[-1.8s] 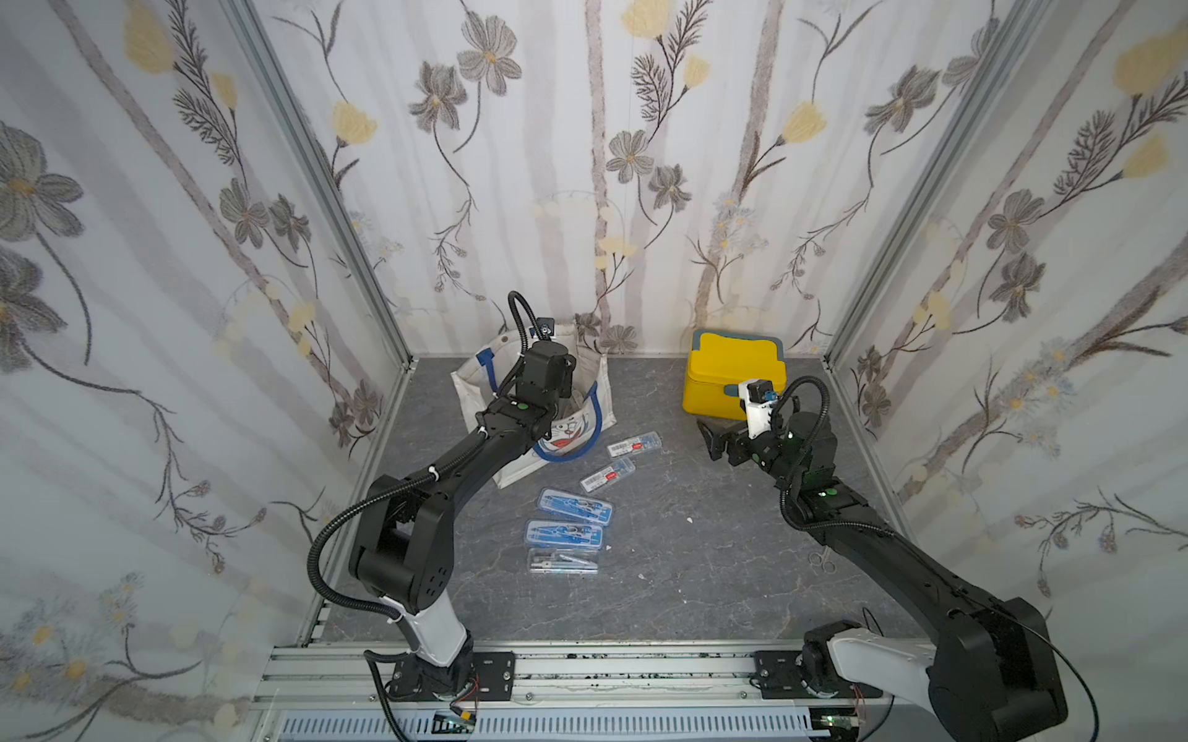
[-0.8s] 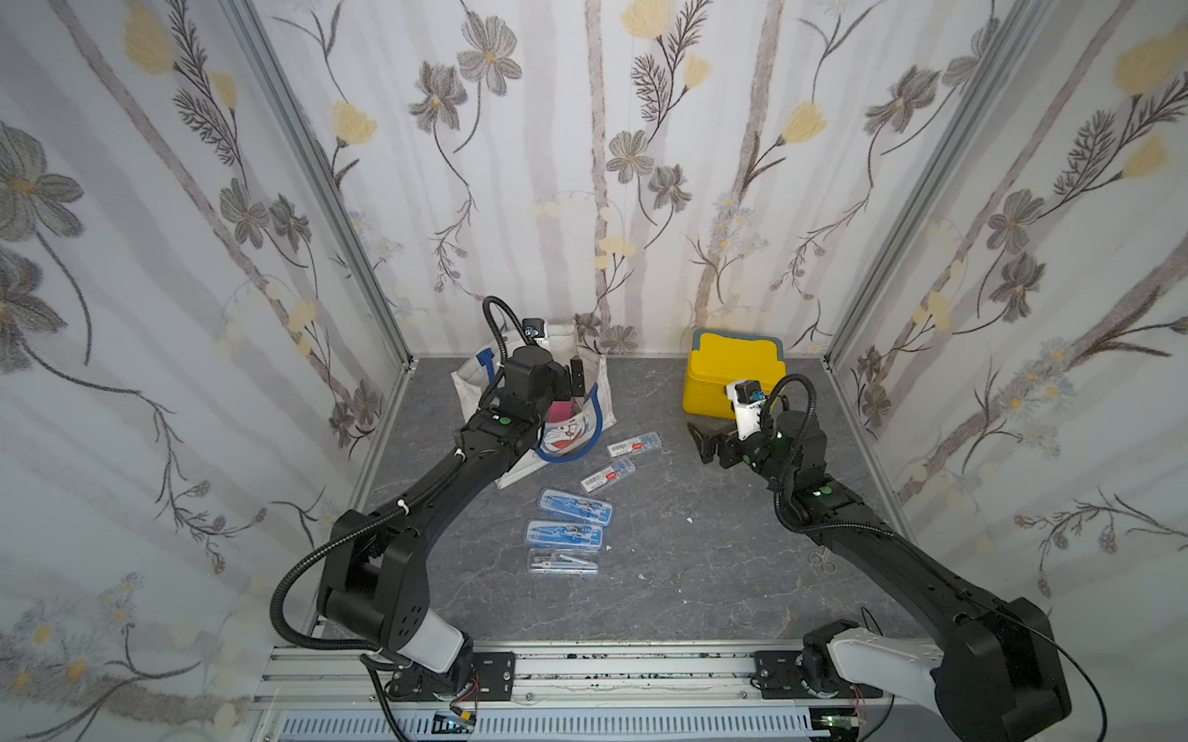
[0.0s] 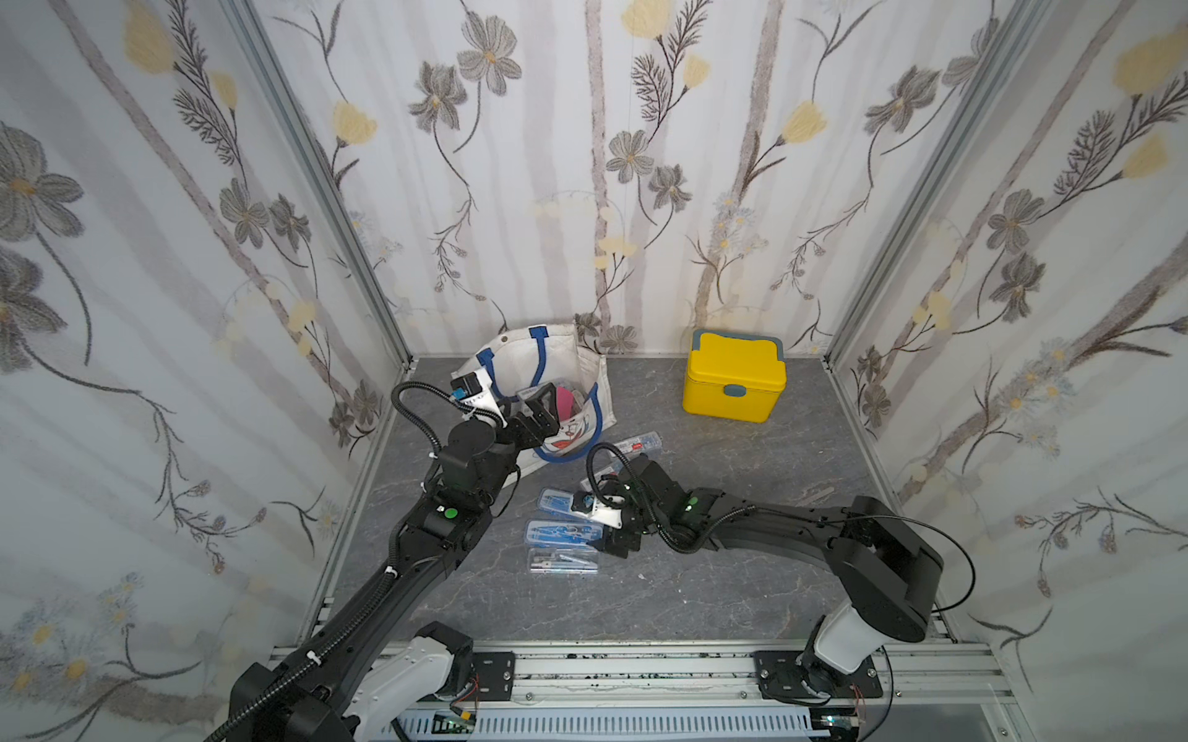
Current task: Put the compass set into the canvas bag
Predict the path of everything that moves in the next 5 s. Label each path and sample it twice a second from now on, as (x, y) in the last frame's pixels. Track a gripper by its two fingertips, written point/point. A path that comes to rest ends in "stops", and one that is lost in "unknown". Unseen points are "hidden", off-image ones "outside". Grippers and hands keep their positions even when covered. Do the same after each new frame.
clear compass case with silver tools: (562, 562) (562, 562) (562, 568) (561, 573) (575, 549) (605, 469) (618, 443) (631, 417) (644, 391) (613, 370) (581, 349)
left gripper: (525, 395)/(553, 386) (518, 406)/(544, 397) (518, 406)/(545, 398) (518, 406)/(546, 399) (520, 406)/(546, 399) (538, 401)/(568, 391) (573, 394)/(596, 389) (608, 388)/(624, 386) (642, 382)/(651, 384) (613, 364)/(624, 364) (584, 346)/(597, 344)
right gripper: (594, 545)/(609, 523) (574, 577)/(583, 555) (573, 581)/(579, 562) (572, 584)/(575, 569) (585, 564)/(590, 549) (614, 495)/(626, 482) (622, 469)/(635, 459) (631, 443)/(644, 435) (639, 417)/(653, 412) (643, 422)/(663, 425) (647, 427)/(672, 439)

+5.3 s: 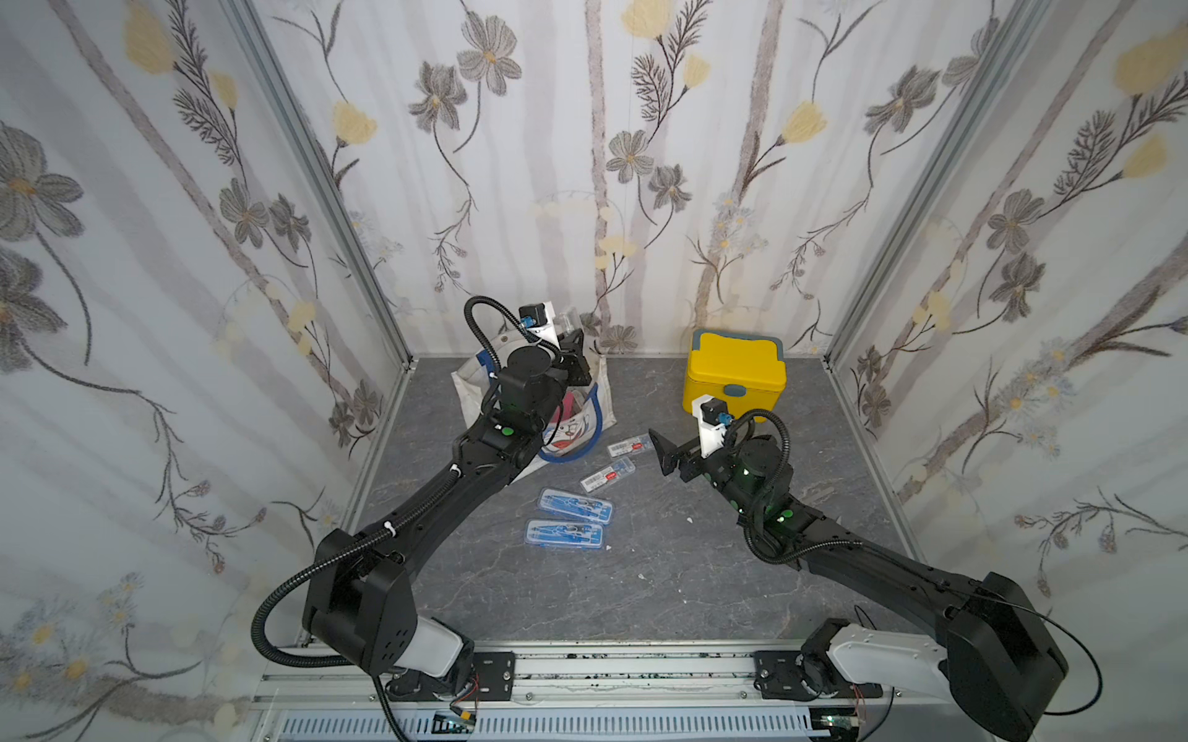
clear compass case with silver tools: (562, 336) hidden hidden hidden hidden hidden (539, 399) stops
left gripper: (566, 336)/(581, 332) (547, 363)/(564, 363) (551, 367)/(571, 367) (548, 369)/(576, 370) (551, 384)/(578, 382) (553, 399)/(581, 394) (554, 412)/(582, 404) (547, 411)/(576, 402) stops
right gripper: (650, 430)/(678, 447) (636, 451)/(669, 463) (632, 462)/(666, 467) (625, 476)/(658, 476) (606, 498)/(636, 494) (587, 520)/(614, 511) (571, 540)/(595, 526) (570, 549)/(588, 529) (568, 556)/(582, 533) (569, 555)/(578, 538) (580, 551)/(589, 535)

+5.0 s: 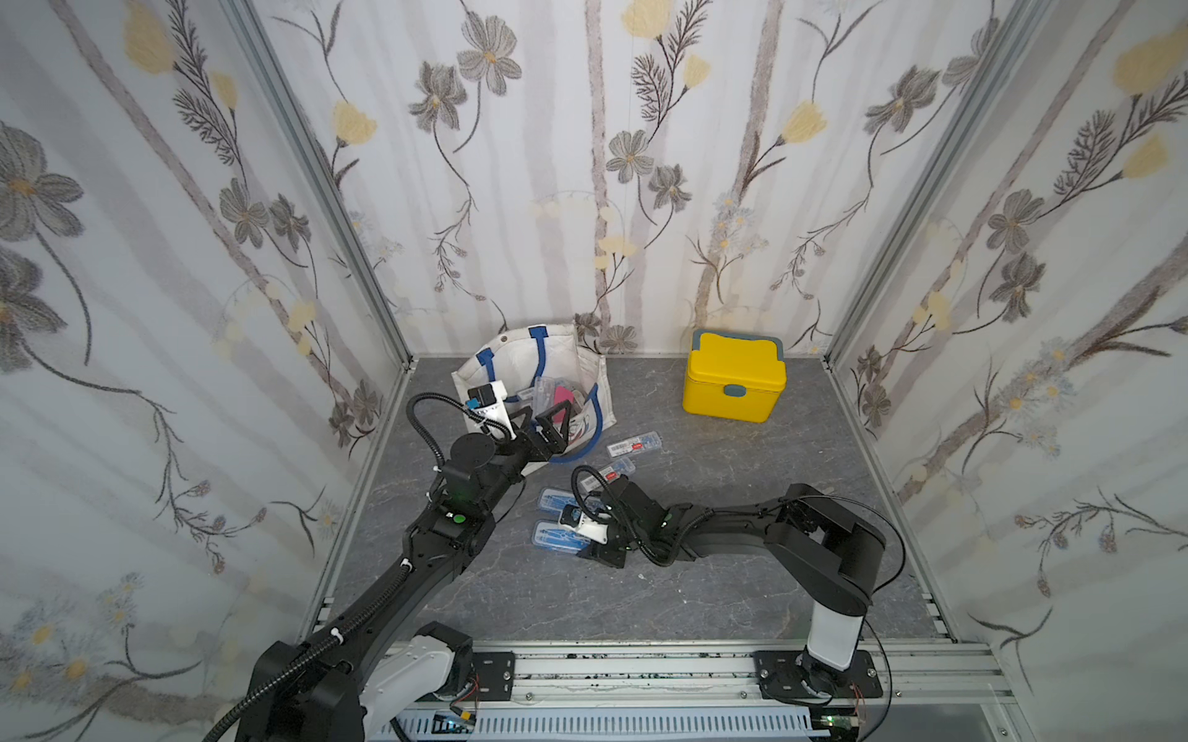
blue compass case: (572, 542) (605, 479) (666, 427) (688, 417) (686, 417) (681, 415) (675, 412) (640, 379) (576, 352) hidden hidden
left gripper: (540, 412)/(570, 403) (551, 412)/(579, 403) (624, 425)/(651, 422) (666, 411)/(686, 413) (675, 408)/(691, 410) (672, 404)/(684, 406) (669, 400)/(677, 403) (634, 366)/(644, 367) (573, 352)/(585, 352) (552, 360)/(567, 360) (552, 364)/(572, 364)
right gripper: (577, 555)/(587, 538) (614, 505)/(626, 490) (664, 453)/(680, 447) (681, 441)/(698, 438) (679, 442)/(698, 439) (677, 446)/(701, 447) (674, 450)/(705, 456) (685, 449)/(714, 465) (683, 454)/(711, 470) (678, 459)/(706, 473) (676, 462)/(704, 474)

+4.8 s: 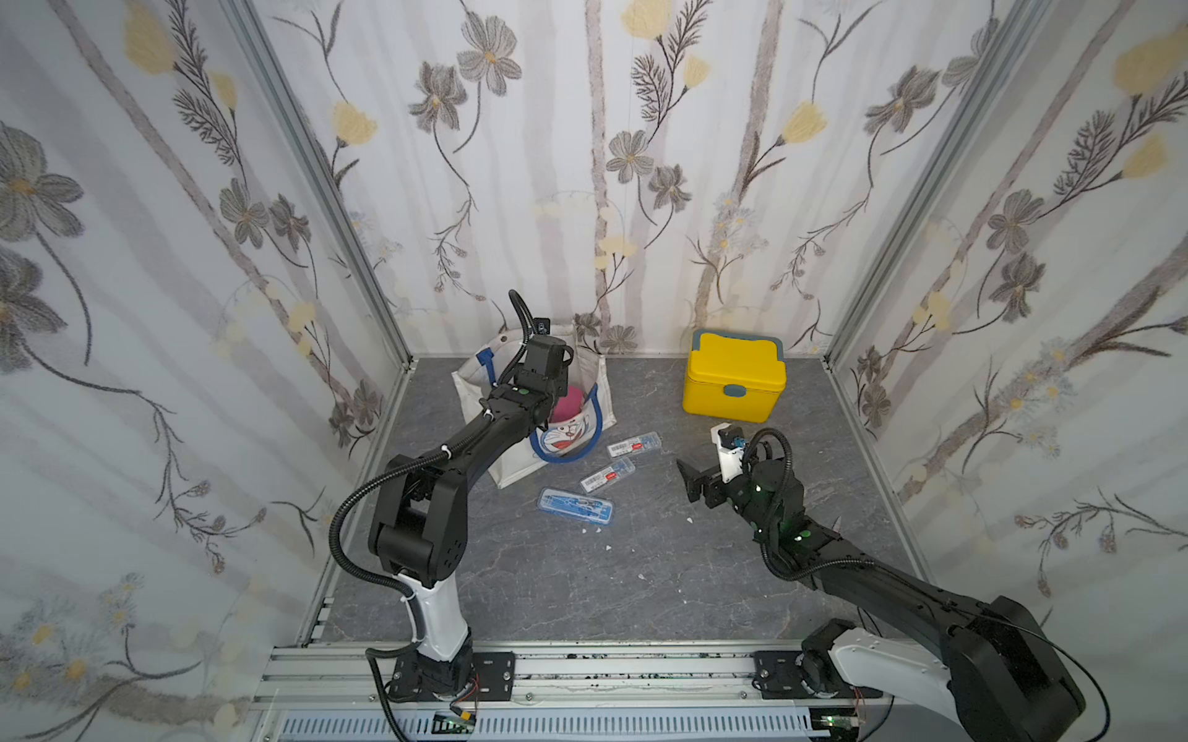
blue compass case: (575, 506) (575, 506) (575, 506) (575, 506) (575, 506) (573, 507) (572, 510) (587, 499) (623, 461) (668, 423) (680, 417)
left gripper: (553, 365)/(572, 365) (549, 362)/(572, 362) (544, 367)/(571, 365) (556, 393)/(585, 387) (562, 408)/(594, 401) (562, 410)/(593, 403) (561, 410)/(592, 403) (561, 410)/(592, 403) (581, 409)/(610, 403) (630, 407)/(654, 403) (664, 402)/(684, 403)
right gripper: (678, 460)/(705, 473) (673, 465)/(701, 477) (659, 475)/(689, 485) (618, 502)/(644, 500) (594, 523)/(613, 507) (587, 529)/(601, 509) (585, 529)/(595, 512) (600, 521)/(610, 505) (632, 489)/(645, 477) (668, 454)/(684, 449) (677, 448)/(694, 445)

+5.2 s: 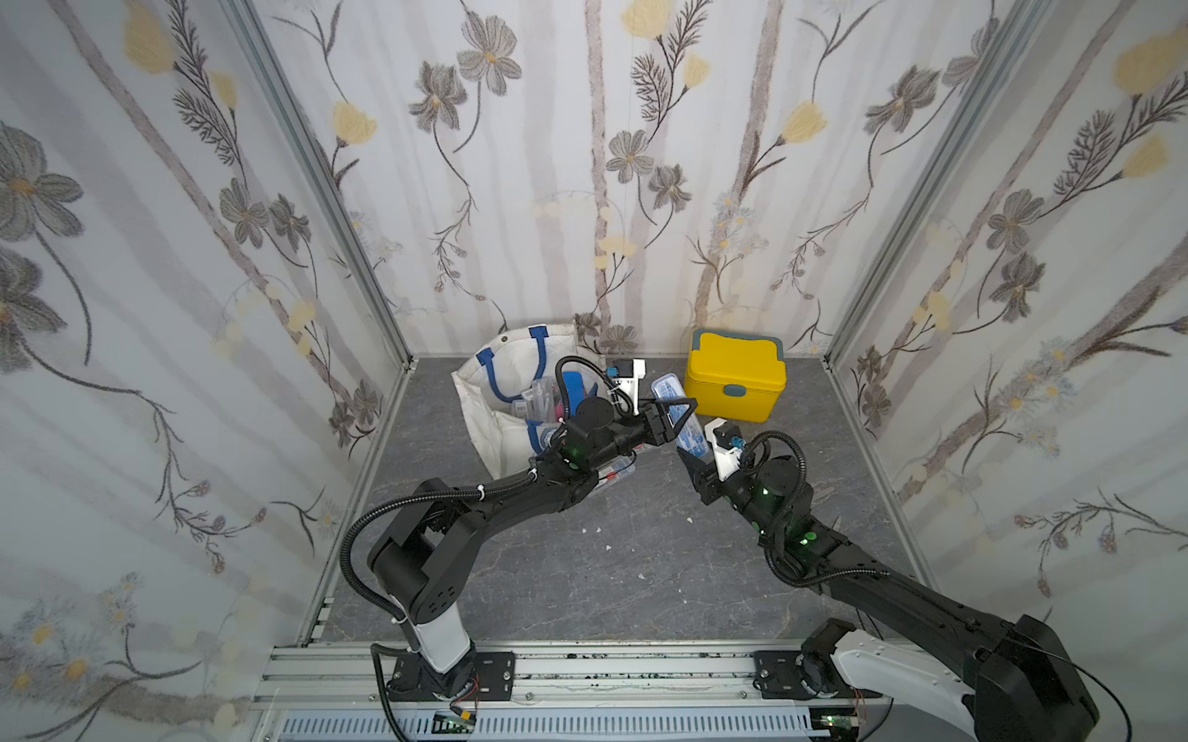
blue compass case: (681, 417) (681, 416) (684, 414) (668, 394) (600, 346) (559, 343) hidden (544, 386) hidden (546, 399) (546, 399)
left gripper: (678, 399)/(696, 403) (679, 397)/(689, 401) (681, 396)/(690, 399) (669, 375)/(678, 379) (597, 331)/(608, 331) (562, 347)/(577, 347) (561, 357)/(583, 356) (555, 363)/(585, 360) (552, 368)/(577, 368) (567, 395)/(595, 390) (566, 412)/(598, 404)
right gripper: (678, 449)/(694, 445) (678, 447)/(694, 443) (677, 448)/(700, 447) (676, 463)/(705, 477) (677, 471)/(705, 486) (673, 473)/(703, 486) (672, 474)/(702, 486) (670, 475)/(700, 486) (661, 476)/(692, 484) (638, 486)/(667, 487) (620, 493)/(642, 480)

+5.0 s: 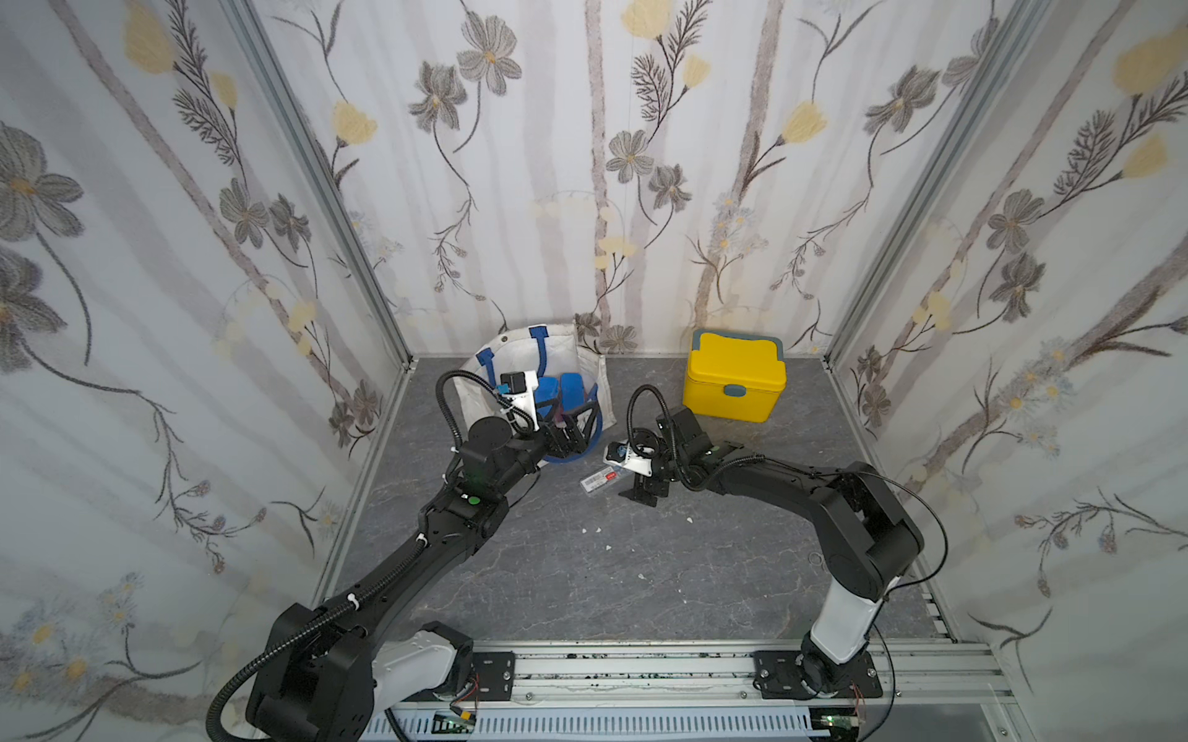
small clear case with red label: (607, 475) (607, 475) (607, 475) (605, 483) (606, 491) (609, 465) (627, 424) (652, 401) (661, 402) (657, 394) (648, 377)
left gripper: (566, 412)/(598, 404) (561, 416)/(592, 408) (561, 416)/(592, 408) (561, 416)/(591, 408) (559, 416)/(590, 408) (558, 416)/(589, 408) (585, 416)/(614, 409) (630, 406)/(654, 404) (654, 393)/(670, 395) (657, 382)/(666, 385) (648, 364)/(657, 367)
right gripper: (620, 493)/(642, 480) (616, 495)/(627, 473) (614, 493)/(624, 469) (616, 498)/(622, 477) (616, 501)/(622, 485) (619, 480)/(626, 466) (633, 446)/(644, 434) (652, 426)/(666, 417) (659, 427)/(674, 420) (662, 430)/(681, 429) (669, 436)/(695, 446)

